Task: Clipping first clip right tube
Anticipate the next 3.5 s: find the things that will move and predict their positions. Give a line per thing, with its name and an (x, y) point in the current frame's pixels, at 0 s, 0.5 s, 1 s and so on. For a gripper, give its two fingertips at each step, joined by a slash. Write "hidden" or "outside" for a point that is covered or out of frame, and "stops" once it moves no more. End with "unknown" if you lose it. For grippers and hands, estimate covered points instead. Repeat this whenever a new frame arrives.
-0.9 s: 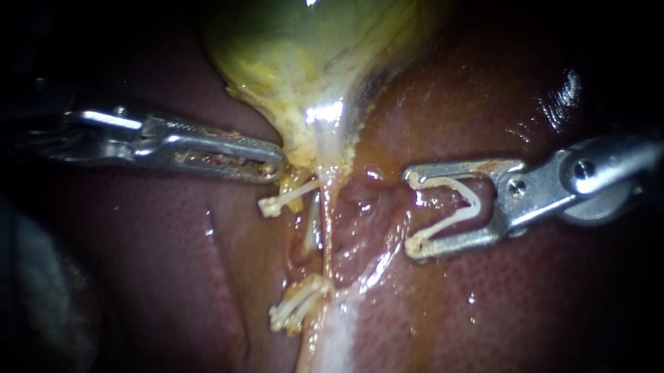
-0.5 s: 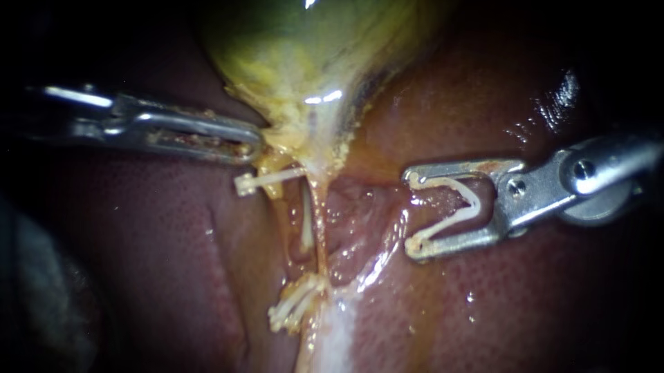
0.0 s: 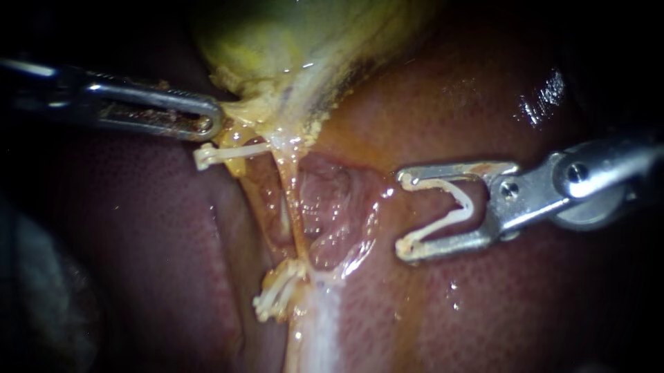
white surgical clip: (436, 214) (382, 236) (340, 239) (303, 245) (283, 260) (285, 263) (282, 271) (282, 268)
right gripper: (397, 177)/(397, 252) (348, 205)/(340, 275) (314, 214)/(301, 276) (279, 223)/(266, 279) (253, 238)/(244, 293) (252, 238)/(244, 296) (247, 256)/(239, 298) (240, 270)/(237, 287)

